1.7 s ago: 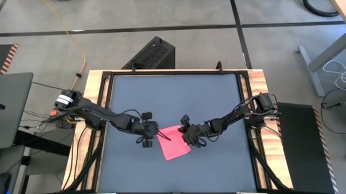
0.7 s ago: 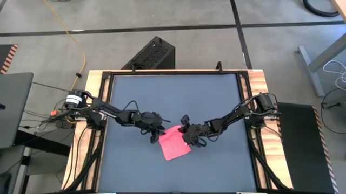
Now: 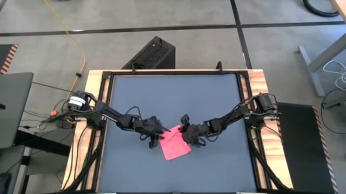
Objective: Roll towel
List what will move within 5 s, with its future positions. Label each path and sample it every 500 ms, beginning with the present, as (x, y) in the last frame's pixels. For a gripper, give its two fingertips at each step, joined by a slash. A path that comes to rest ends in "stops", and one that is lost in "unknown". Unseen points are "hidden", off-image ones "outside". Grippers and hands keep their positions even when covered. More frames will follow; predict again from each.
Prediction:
pink towel: (174, 143) (175, 143) (175, 144) (175, 144) (175, 144) (175, 145) (176, 145) (178, 141) (179, 138) (180, 137) (178, 135)
robot's right gripper: (181, 134)/(180, 132) (182, 131)/(181, 126) (179, 127)/(178, 122) (178, 129)/(177, 123) (178, 130)/(177, 124) (178, 136)/(177, 130) (178, 133)/(178, 133) (178, 129)/(178, 128) (178, 126)/(178, 126) (179, 124)/(179, 123) (181, 122)/(181, 122)

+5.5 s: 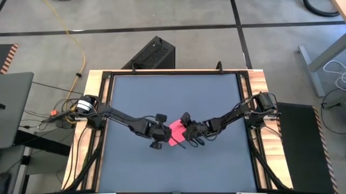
robot's left gripper: (164, 131)/(164, 131) (164, 138)/(164, 138) (164, 139)/(164, 139) (165, 139)/(165, 139) (165, 139)/(165, 139) (165, 139)/(165, 139) (165, 137)/(163, 142) (164, 127)/(165, 131) (170, 133)/(171, 135) (168, 138)/(170, 142) (168, 139)/(168, 139)
robot's right gripper: (182, 122)/(181, 121) (183, 126)/(183, 125) (185, 129)/(183, 126) (187, 129)/(185, 122) (183, 129)/(181, 125) (181, 131)/(181, 127) (183, 131)/(182, 128) (182, 128)/(182, 127) (182, 127)/(182, 126) stops

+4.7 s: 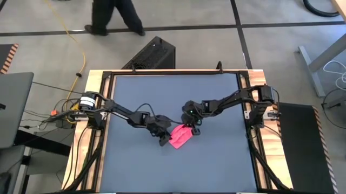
pink towel: (180, 135) (176, 131) (171, 122) (168, 125) (166, 120) (165, 117) (162, 119) (163, 119) (165, 118) stops
robot's left gripper: (168, 139)/(169, 141) (164, 135)/(164, 135) (159, 126)/(159, 126) (158, 126)/(158, 126) (153, 121)/(153, 121) (151, 117)/(151, 117) (149, 121)/(149, 124) (163, 115)/(163, 117) (165, 120)/(165, 120) stops
robot's right gripper: (182, 127)/(182, 125) (181, 122)/(180, 120) (176, 113)/(176, 112) (177, 117)/(177, 117) (175, 115)/(175, 115) (175, 118)/(174, 118) (174, 119)/(174, 119) (174, 119)/(173, 119) (174, 119)/(173, 118) (178, 118)/(177, 113) (169, 121)/(170, 119)

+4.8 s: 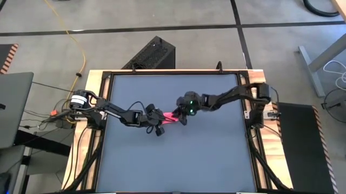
pink towel: (167, 118) (167, 116) (167, 113) (168, 111) (169, 110) (170, 109) (171, 109) (171, 110) (171, 110) (168, 110) (161, 112)
robot's left gripper: (165, 118)/(165, 118) (166, 119)/(166, 119) (162, 114)/(162, 114) (157, 114)/(157, 114) (161, 109)/(161, 109) (161, 111)/(161, 111) (161, 104)/(161, 104) (171, 100)/(171, 105) (173, 102)/(174, 110) (171, 108)/(171, 113) (164, 111)/(164, 111)
robot's right gripper: (171, 117)/(172, 113) (174, 118)/(175, 115) (175, 113)/(176, 111) (175, 112)/(176, 110) (174, 108)/(175, 106) (176, 112)/(176, 110) (179, 106)/(179, 104) (190, 117)/(190, 115) (193, 120)/(193, 118) stops

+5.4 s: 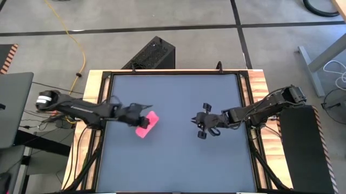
pink towel: (147, 124) (139, 135) (132, 144) (129, 138) (127, 133) (127, 131) (126, 129) (126, 128) (125, 128) (126, 132) (126, 136)
robot's left gripper: (151, 122)/(151, 122) (140, 128)/(141, 128) (134, 143)/(134, 143) (132, 133)/(132, 134) (125, 130)/(129, 131) (124, 127)/(128, 129) (123, 122)/(127, 125) (123, 119)/(127, 122) (126, 122)/(129, 126) (118, 128)/(120, 132) (121, 137)/(123, 139)
robot's right gripper: (191, 122)/(192, 119) (185, 120)/(186, 118) (178, 118)/(178, 116) (168, 122)/(168, 119) (166, 125)/(166, 122) (166, 125)/(166, 123) (166, 126)/(166, 124) (166, 126)/(166, 124) (166, 126)/(166, 124) (166, 127)/(166, 125) (168, 130)/(167, 127)

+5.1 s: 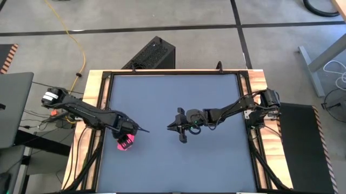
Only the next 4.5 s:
robot's left gripper: (122, 139)/(124, 142) (130, 134)/(131, 137) (163, 111)/(164, 115) (146, 108)/(146, 112) (137, 109)/(137, 112) (140, 115)/(140, 119) (140, 117)/(140, 121) stops
robot's right gripper: (168, 130)/(167, 127) (168, 131)/(167, 128) (174, 125)/(173, 122) (191, 111)/(192, 109) (202, 107)/(202, 106) (204, 115)/(204, 113) (214, 108)/(214, 107) stops

